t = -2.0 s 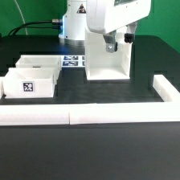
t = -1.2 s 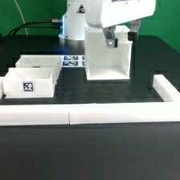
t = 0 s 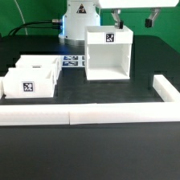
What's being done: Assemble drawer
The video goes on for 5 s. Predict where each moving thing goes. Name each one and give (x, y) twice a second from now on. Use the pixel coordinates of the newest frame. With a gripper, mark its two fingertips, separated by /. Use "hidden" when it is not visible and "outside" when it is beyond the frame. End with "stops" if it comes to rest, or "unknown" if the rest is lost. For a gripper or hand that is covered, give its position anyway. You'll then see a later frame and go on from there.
white drawer housing: (109, 53) (109, 53) (109, 53) (109, 53) (109, 53) (110, 53) (110, 56) (111, 67) (126, 75) (128, 76) (128, 74)
gripper: (123, 26)/(147, 25) (120, 25)/(145, 23) (118, 25)/(143, 23) (119, 34)/(141, 32) (127, 33)/(133, 33) (129, 33)/(131, 33) (129, 37)/(131, 36) (133, 47)/(135, 46) (150, 56)/(152, 56) (153, 56)/(155, 55) (155, 55)/(158, 55)

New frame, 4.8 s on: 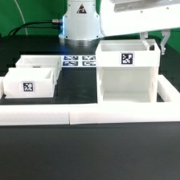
white drawer housing: (128, 75) (128, 73) (130, 72) (136, 71) (141, 73) (145, 74) (148, 75) stops
gripper: (155, 55)/(157, 55) (156, 56)/(158, 56) (154, 56)/(156, 56) (150, 55)/(151, 55) (148, 57)/(148, 57) (156, 61)/(156, 61) (160, 65)/(161, 66) (157, 62)/(166, 67) (155, 60)/(169, 65) (145, 41)/(164, 41) (132, 34)/(164, 34)

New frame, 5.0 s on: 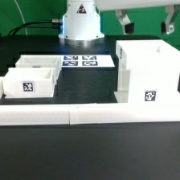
gripper: (132, 34)/(164, 34) (121, 37)/(157, 35) (78, 40)/(111, 35) (78, 40)/(110, 35) (51, 51)/(82, 48) (42, 61)/(72, 58) (38, 65)/(66, 63) (37, 76)/(65, 75) (38, 80)/(65, 80) (48, 80)/(56, 80) (51, 80)/(53, 80)

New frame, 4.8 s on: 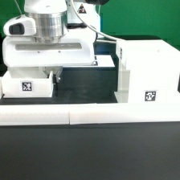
white drawer tray with knob: (28, 82) (39, 79) (49, 77) (52, 79) (62, 84) (66, 85) (75, 86) (78, 86) (80, 87) (87, 88) (94, 89)
gripper: (51, 80)/(53, 80) (51, 80)/(53, 80) (69, 75)/(71, 74) (68, 75)/(70, 75) (74, 77)/(75, 77) (71, 77)/(72, 76) (72, 78)/(73, 77) (71, 78)/(71, 78) (74, 80)/(74, 80) (77, 81)/(77, 80) (83, 83)/(83, 82)

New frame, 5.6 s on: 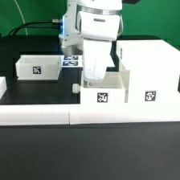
white drawer tray with knob: (102, 91) (104, 91) (105, 91) (104, 92) (104, 92) (105, 92) (106, 92) (107, 92) (109, 92) (110, 92) (110, 92)
gripper: (91, 84)/(91, 83) (92, 84)/(92, 83) (94, 84)/(94, 84) (93, 85)/(93, 84) (92, 85)/(92, 84) (95, 85)/(95, 85) (95, 85)/(95, 85) (95, 85)/(95, 85) (96, 85)/(96, 84) stops

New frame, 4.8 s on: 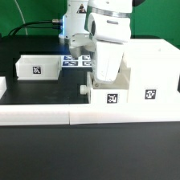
gripper: (96, 85)/(96, 84) (95, 85)/(95, 84) (98, 85)/(98, 84) (97, 87)/(96, 82) (100, 84)/(98, 72) (88, 73)/(86, 61) (74, 74)/(73, 61) (63, 82)/(63, 68) (63, 94)/(63, 78) (68, 96)/(69, 80) (77, 96)/(77, 80)

